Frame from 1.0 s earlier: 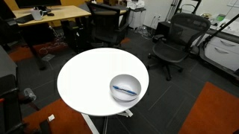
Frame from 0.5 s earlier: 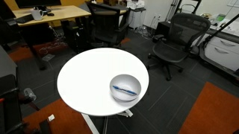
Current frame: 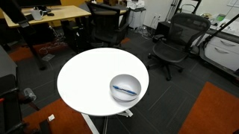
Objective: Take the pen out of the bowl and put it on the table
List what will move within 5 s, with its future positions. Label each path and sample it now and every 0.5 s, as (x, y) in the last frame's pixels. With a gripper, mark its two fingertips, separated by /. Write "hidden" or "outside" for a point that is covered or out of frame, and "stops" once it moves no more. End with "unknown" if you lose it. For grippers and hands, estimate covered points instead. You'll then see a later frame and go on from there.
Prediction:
gripper: (33, 32)/(25, 21) (68, 47)/(66, 33) (92, 58)/(95, 43) (102, 71)/(106, 58) (106, 79)/(111, 66) (107, 79)/(112, 66) (111, 83)/(116, 69) (117, 89)/(122, 76) (120, 93)/(124, 80) (121, 96)/(126, 84) (124, 96)/(127, 89)

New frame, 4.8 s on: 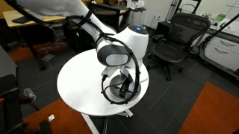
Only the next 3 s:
blue pen: (125, 90) (125, 89) (127, 85) (126, 70) (108, 58) (93, 51) (89, 60)
gripper: (123, 97)/(127, 88) (126, 94)/(127, 92) (130, 90)/(131, 88) (132, 71)/(132, 69) (114, 51)/(114, 50) (95, 53)/(96, 52) (92, 63)/(92, 62)

